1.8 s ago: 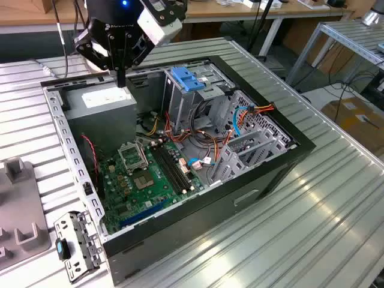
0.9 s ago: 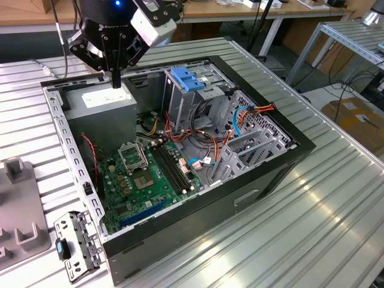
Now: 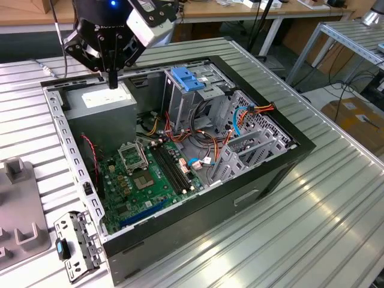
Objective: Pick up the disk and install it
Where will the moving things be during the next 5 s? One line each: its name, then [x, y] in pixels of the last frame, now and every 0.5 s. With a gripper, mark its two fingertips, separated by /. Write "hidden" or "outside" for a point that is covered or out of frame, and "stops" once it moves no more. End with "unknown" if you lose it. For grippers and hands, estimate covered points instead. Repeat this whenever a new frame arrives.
gripper: [113, 87]/[113, 87] [111, 87]/[111, 87] [110, 87]/[110, 88] [109, 88]/[108, 88] [107, 88]/[107, 88] [106, 88]/[106, 88] [104, 89]/[104, 89] [103, 89]/[102, 89] [101, 89]/[101, 90] [99, 90]/[99, 90] [98, 90]/[98, 90]

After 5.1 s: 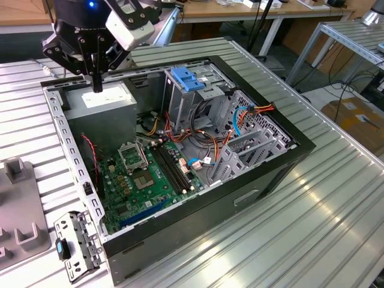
gripper: [98, 90]/[97, 90] [97, 91]/[96, 91] [95, 91]/[95, 91] [94, 91]/[93, 91] [93, 92]/[92, 92] [91, 92]/[91, 92] [90, 92]/[90, 92] [89, 93]/[89, 93] [88, 93]/[87, 93] stops

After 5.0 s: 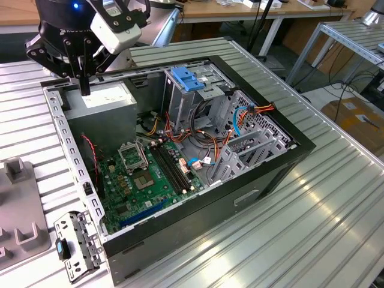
gripper: [85, 94]/[85, 94] [84, 94]/[83, 94] [83, 94]/[82, 94] [81, 95]/[81, 95] [80, 95]/[79, 95] [79, 95]/[78, 95] [77, 96]/[77, 96] [76, 96]/[76, 96] [75, 96]/[75, 96] stops

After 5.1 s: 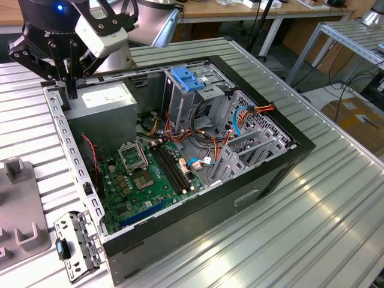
gripper: [73, 97]/[72, 97] [72, 97]/[71, 97] [70, 98]/[70, 98] [68, 98]/[68, 98] [67, 98]/[67, 98] [66, 99]/[65, 99] [64, 99]/[64, 99] [63, 100]/[62, 100] [61, 100]/[61, 100] [60, 100]/[59, 100] [58, 101]/[58, 101]

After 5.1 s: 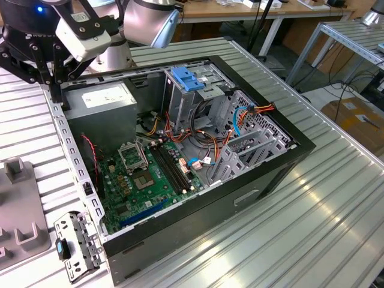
gripper: [58, 101]/[57, 101] [56, 101]/[56, 101] [54, 102]/[54, 102] [52, 102]/[52, 102] [51, 102]/[50, 102] [49, 103]/[49, 103] [48, 103]/[47, 103] [46, 104]/[46, 104] [45, 104]/[44, 104] stops

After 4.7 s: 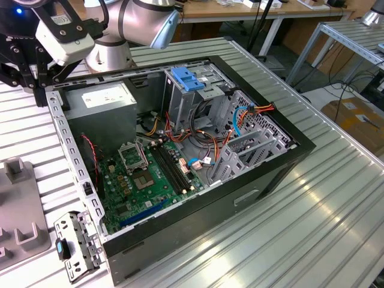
gripper: [43, 104]/[42, 105] [41, 105]/[41, 105] [38, 106]/[37, 106] [31, 108]/[30, 108] [22, 110]/[22, 110] [14, 112]/[13, 112] [5, 114]/[5, 114] outside outside outside outside

